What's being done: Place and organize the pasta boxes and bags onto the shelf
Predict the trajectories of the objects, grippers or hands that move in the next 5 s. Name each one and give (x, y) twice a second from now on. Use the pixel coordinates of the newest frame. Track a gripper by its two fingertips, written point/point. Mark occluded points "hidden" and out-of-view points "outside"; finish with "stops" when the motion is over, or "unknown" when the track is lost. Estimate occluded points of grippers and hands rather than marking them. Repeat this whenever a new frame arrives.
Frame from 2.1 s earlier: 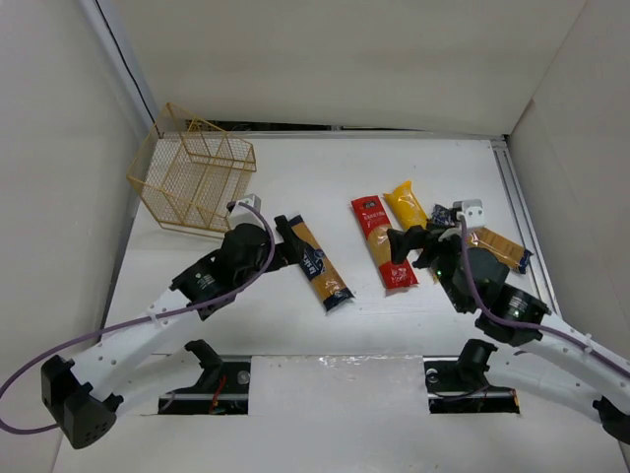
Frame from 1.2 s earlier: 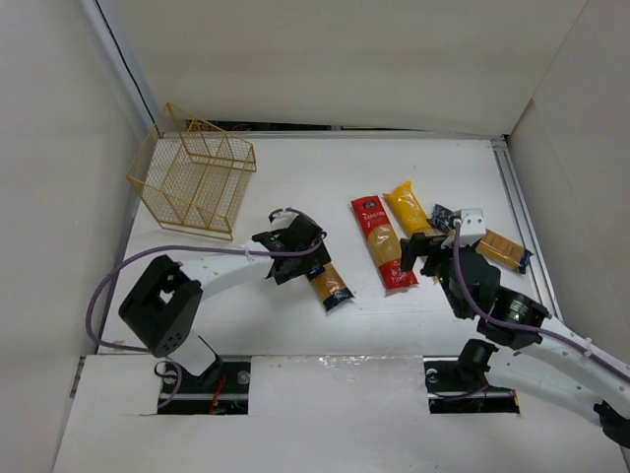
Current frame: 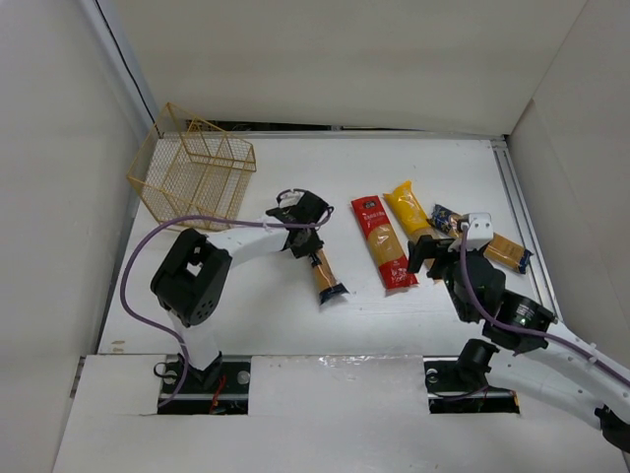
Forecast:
navy-labelled spaghetti bag: (317, 260) (250, 166) (132, 113) (125, 114) (133, 128) (143, 161) (159, 168) (170, 166) stops
red spaghetti bag: (383, 242) (383, 242) (383, 242) (383, 242) (383, 242) (383, 242) (383, 242) (383, 242) (383, 242) (382, 240) (356, 223)
robot's left gripper: (309, 251)/(315, 249) (240, 151)/(247, 148) (132, 119)/(137, 114) (115, 112)/(120, 107) (121, 125)/(125, 120) (128, 166)/(142, 153) (125, 174)/(145, 152) (163, 96)/(204, 73) (240, 182)/(271, 173) (228, 190)/(259, 179) (296, 209)/(325, 204)
robot's right gripper: (410, 240)/(449, 238) (411, 242)/(450, 238) (411, 236)/(451, 232) (410, 236)/(450, 233) (410, 236)/(451, 233) (409, 236)/(449, 233) (407, 237)/(447, 233) (395, 231)/(433, 225) (372, 246)/(400, 231) (379, 248)/(386, 245) (357, 235)/(364, 229)

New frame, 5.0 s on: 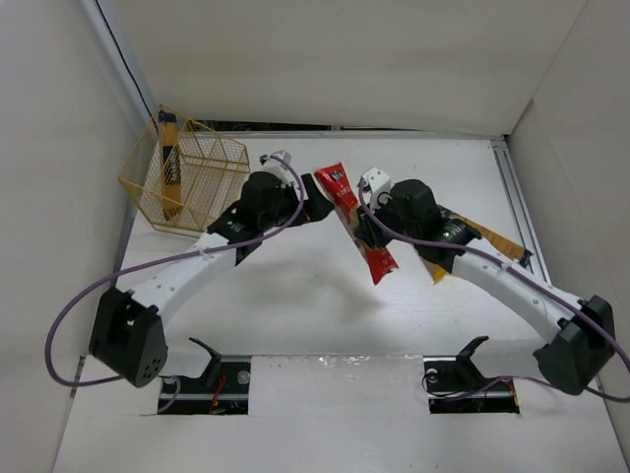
red spaghetti bag: (355, 223) (361, 219) (353, 228) (344, 225) (261, 184) (190, 145) (173, 127) (177, 148) (191, 156) (204, 158) (204, 158)
robot's left gripper: (302, 210)/(331, 205) (320, 211)/(351, 206) (316, 200)/(345, 191) (336, 195)/(344, 193) (290, 174)/(296, 174) (158, 96)/(165, 94) (160, 92)/(167, 91) (165, 103)/(171, 103) (183, 122)/(190, 123) (169, 113)/(205, 115) (169, 80)/(208, 85)
robot's right gripper: (355, 232)/(362, 226) (360, 227)/(367, 222) (349, 236)/(355, 230) (342, 237)/(350, 229) (325, 221)/(350, 195) (347, 219)/(375, 193) (358, 221)/(388, 198) (368, 225)/(398, 205) (375, 226)/(406, 209) (382, 218)/(414, 204) (392, 214)/(420, 200)

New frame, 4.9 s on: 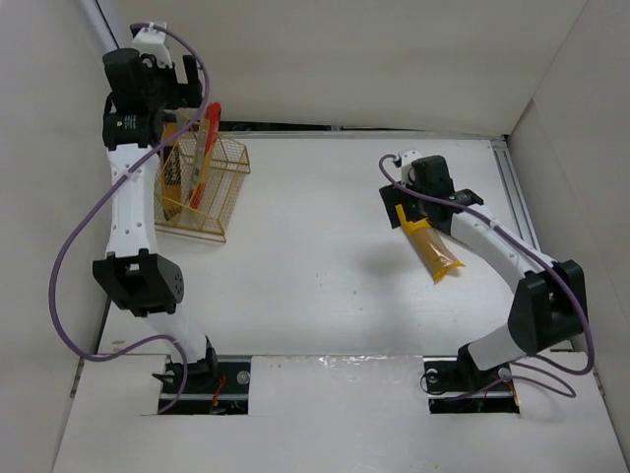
yellow spaghetti bag: (422, 231) (422, 231) (419, 228) (401, 231) (356, 222) (337, 223) (288, 205) (173, 119) (172, 144) (187, 163) (194, 168)
robot's left gripper: (160, 82)/(201, 85) (217, 107)/(251, 114) (260, 165)/(288, 168) (281, 189)/(308, 188) (319, 208)/(345, 200) (327, 199)/(333, 196) (281, 178)/(287, 177) (152, 79)/(160, 79) (174, 109)/(180, 110) (194, 131)/(200, 133) (180, 131)/(213, 143)
robot's right gripper: (392, 216)/(422, 203) (404, 225)/(433, 214) (413, 243)/(434, 237) (399, 239)/(404, 237) (355, 229)/(360, 226) (336, 237)/(342, 232) (303, 219)/(325, 191) (327, 216)/(350, 190) (349, 216)/(374, 194) (357, 220)/(382, 200) (361, 221)/(388, 201)

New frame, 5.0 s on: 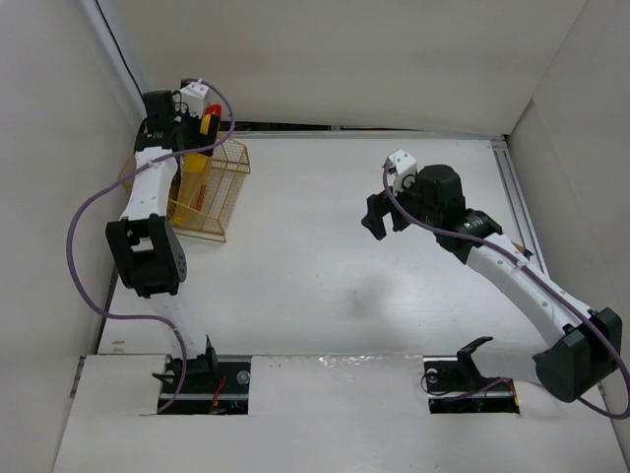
clear spaghetti bag with blue ends: (481, 238) (481, 238) (481, 238) (478, 238) (447, 231) (382, 215) (362, 216) (336, 208) (259, 166) (177, 130) (156, 130)
robot's left gripper: (180, 130)/(213, 142) (157, 84)/(200, 86) (257, 189)/(287, 190) (253, 180)/(284, 183) (282, 180)/(310, 186) (343, 188)/(370, 197) (345, 180)/(371, 186) (341, 179)/(350, 181) (254, 150)/(262, 150) (166, 91)/(175, 93) (158, 87)/(168, 89)
robot's right gripper: (362, 220)/(389, 201) (417, 218)/(447, 207) (458, 234)/(487, 221) (474, 232)/(482, 229) (439, 213)/(443, 211) (373, 204)/(377, 201) (354, 210)/(358, 206) (345, 211)/(352, 202) (339, 217)/(344, 196) (364, 216)/(371, 196) (369, 220)/(378, 201)

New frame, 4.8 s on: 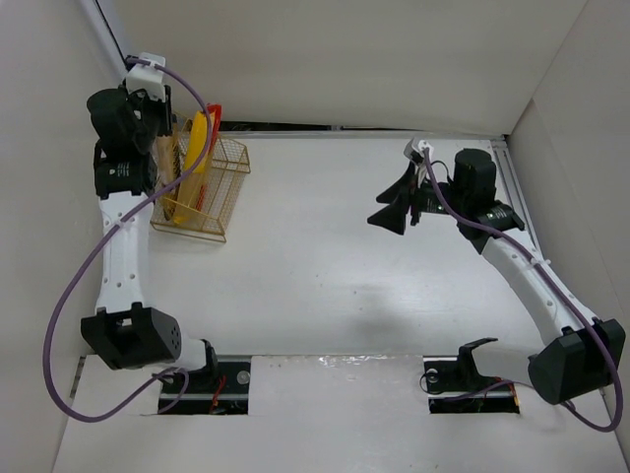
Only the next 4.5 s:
clear spaghetti bag with blue ends: (162, 138) (146, 116) (143, 113) (136, 118) (132, 125) (139, 136) (146, 145) (154, 157) stops
robot's left gripper: (156, 97)/(166, 99) (148, 67)/(158, 71) (142, 58)/(152, 62) (137, 72)/(147, 75) (128, 81)/(138, 83) (135, 83)/(144, 86) (142, 111)/(150, 112) (132, 105)/(167, 110) (122, 87)/(160, 87) (197, 100)/(235, 104)
robot's right gripper: (367, 219)/(376, 199) (373, 217)/(383, 200) (376, 215)/(387, 200) (375, 214)/(386, 201) (375, 212)/(385, 198) (375, 212)/(385, 198) (375, 212)/(385, 199) (372, 213)/(382, 201) (370, 212)/(387, 197) (409, 227)/(441, 219)

